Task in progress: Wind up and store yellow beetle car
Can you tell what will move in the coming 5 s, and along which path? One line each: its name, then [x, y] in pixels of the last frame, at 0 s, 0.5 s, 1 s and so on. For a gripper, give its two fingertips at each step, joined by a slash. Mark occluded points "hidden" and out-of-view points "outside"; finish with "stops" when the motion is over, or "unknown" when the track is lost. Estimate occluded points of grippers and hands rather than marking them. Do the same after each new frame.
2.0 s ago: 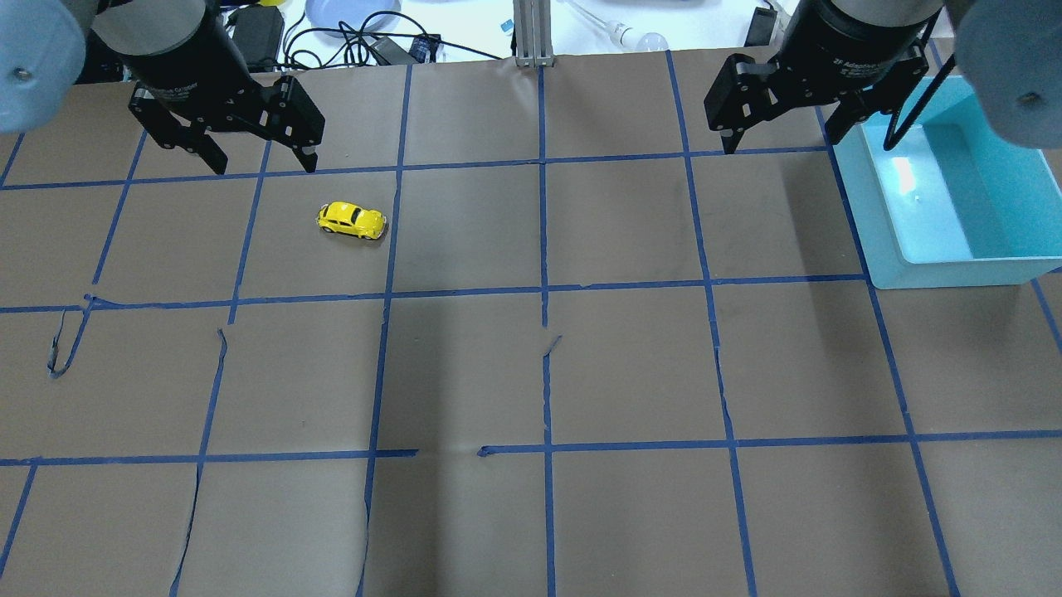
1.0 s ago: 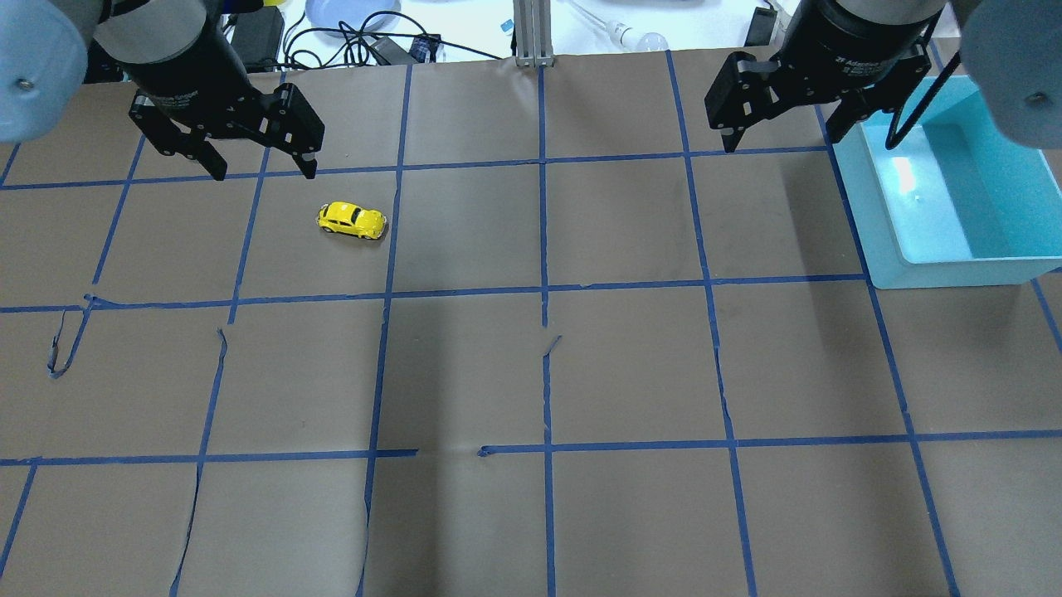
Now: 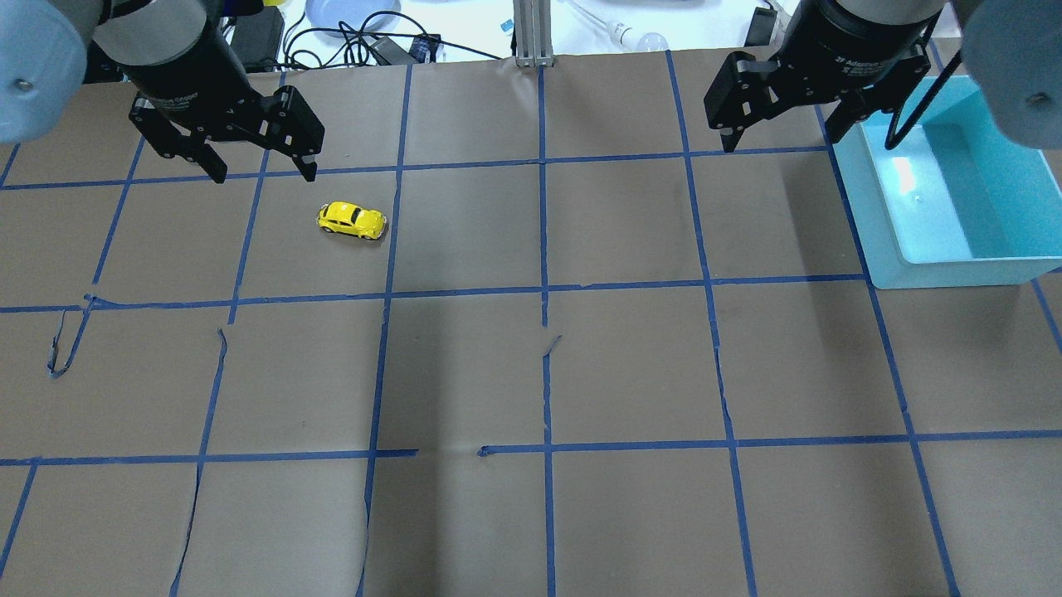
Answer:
robot's left gripper: [228, 177]/[309, 174] [228, 180]/[310, 177] [231, 185]/[312, 181] [230, 184]/[310, 180] [232, 182]/[311, 178] [233, 178]/[312, 174] [237, 172]/[314, 167] [258, 169]/[326, 138] [289, 187]/[328, 137] [318, 221]/[344, 173] [332, 245]/[355, 200]

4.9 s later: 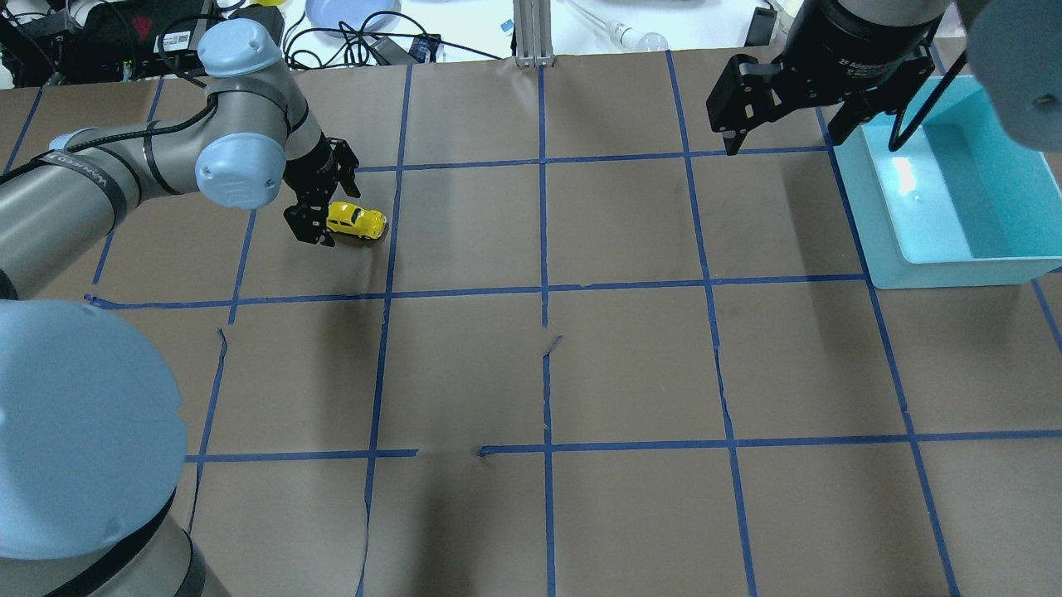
yellow beetle toy car: [352, 221] [352, 221] [352, 221] [374, 214] [397, 208] [417, 206] [401, 224] [386, 228] [360, 227] [332, 226] [305, 226]
robot's left gripper: [330, 241]/[353, 197] [336, 239]/[357, 195] [339, 243]/[359, 200] [343, 232]/[352, 211] [375, 213]/[379, 190] [416, 219]/[415, 197] [398, 241]/[400, 220] [381, 240]/[387, 219] [360, 243]/[365, 222] [329, 238]/[334, 217] [298, 239]/[304, 218]

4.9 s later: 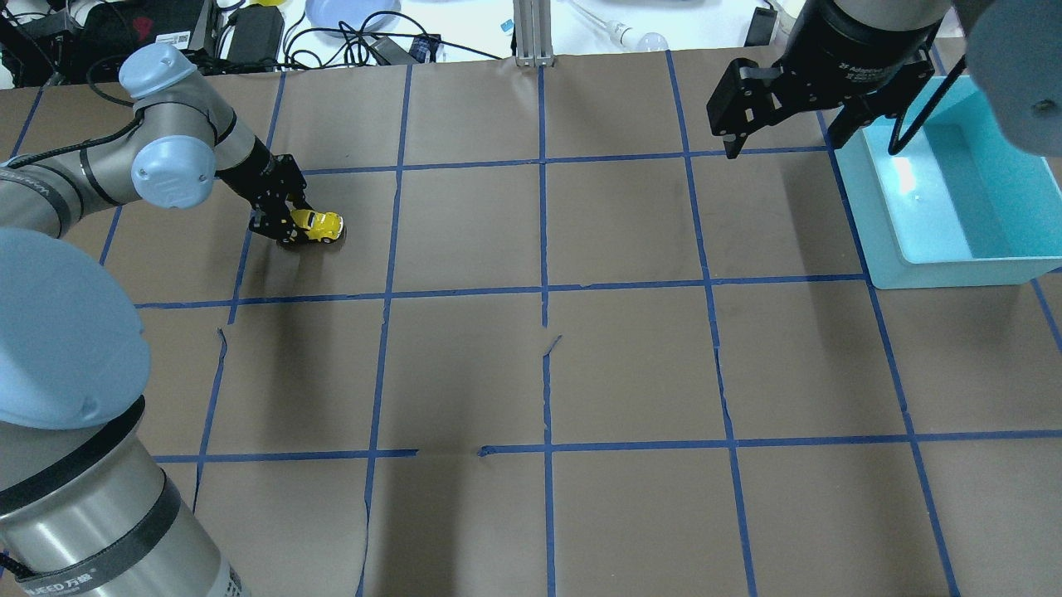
yellow beetle toy car: [310, 226] [286, 228] [261, 231] [244, 232] [236, 234] [279, 236] [380, 238] [525, 239] [660, 239] [697, 240] [712, 240]
robot's left gripper: [305, 238]/[311, 217] [280, 242]/[286, 221] [257, 244]/[263, 223] [236, 249]/[243, 228] [226, 245]/[234, 218] [214, 235]/[225, 189] [211, 223]/[231, 177] [186, 191]/[234, 152] [171, 152]/[245, 137] [181, 155]/[259, 151] [201, 168]/[278, 167]
robot's right gripper: [734, 148]/[830, 139] [734, 149]/[830, 140] [733, 149]/[829, 140] [731, 151]/[827, 143] [731, 151]/[827, 143] [731, 151]/[827, 143] [731, 151]/[827, 143] [731, 151]/[827, 143] [732, 151]/[827, 143] [731, 165]/[820, 144] [726, 184]/[778, 139]

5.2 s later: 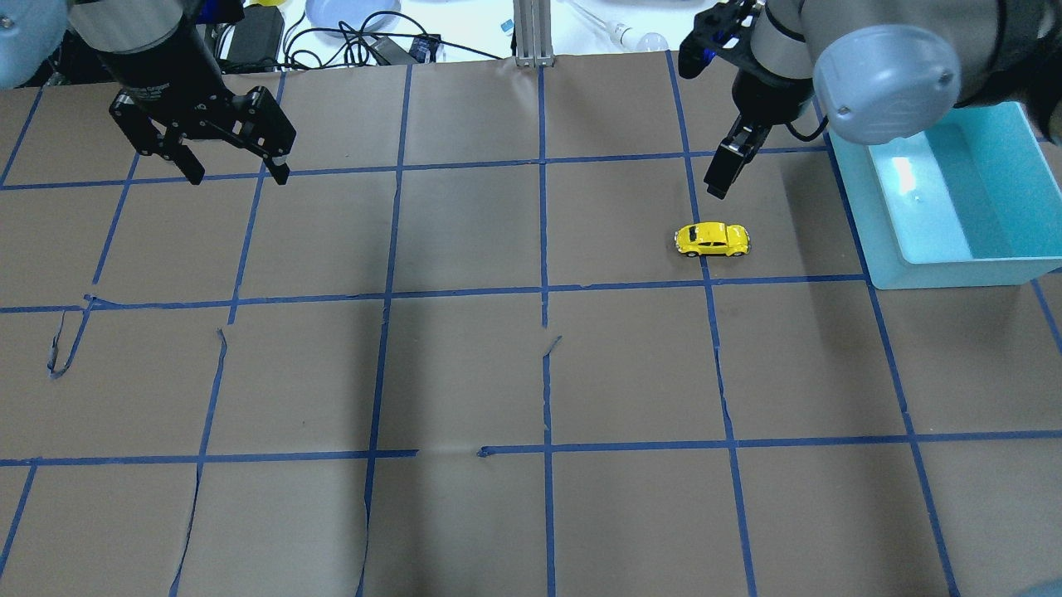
yellow beetle toy car: [712, 240] [712, 240] [712, 238] [713, 231] [715, 223] [771, 215] [852, 208] [932, 200] [942, 204] [933, 209] [924, 214]
robot's left gripper: [204, 180]/[282, 179] [207, 190]/[283, 193] [208, 193]/[283, 196] [207, 196]/[282, 198] [206, 198]/[280, 201] [204, 198]/[278, 201] [203, 199]/[277, 201] [203, 199]/[277, 202] [202, 199]/[277, 202] [203, 192]/[278, 195] [206, 189]/[281, 192]
robot's right gripper: [718, 190]/[753, 141] [704, 211]/[708, 161] [715, 232]/[709, 182] [720, 252]/[714, 205] [719, 240]/[716, 216] [782, 184]/[781, 159] [969, 166]/[966, 142] [967, 198]/[962, 175] [950, 220]/[944, 197] [961, 196]/[955, 163] [941, 171]/[939, 115]

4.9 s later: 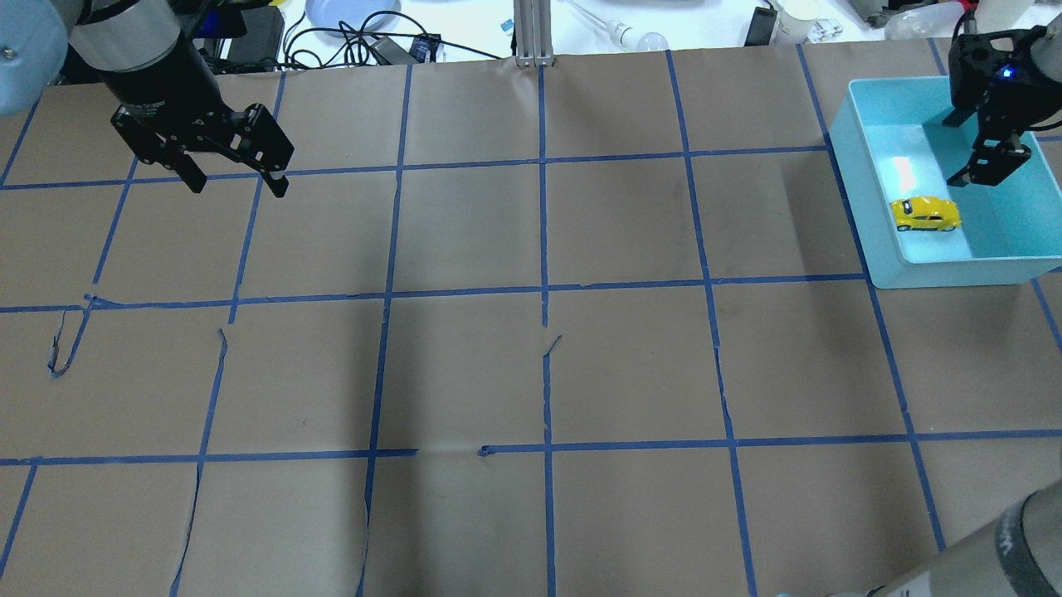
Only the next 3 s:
robot's right gripper: [955, 179]/[952, 123] [848, 164]/[863, 109] [694, 162]/[753, 119] [684, 150]/[771, 136] [682, 154]/[771, 145] [689, 165]/[778, 157] [697, 166]/[786, 157]

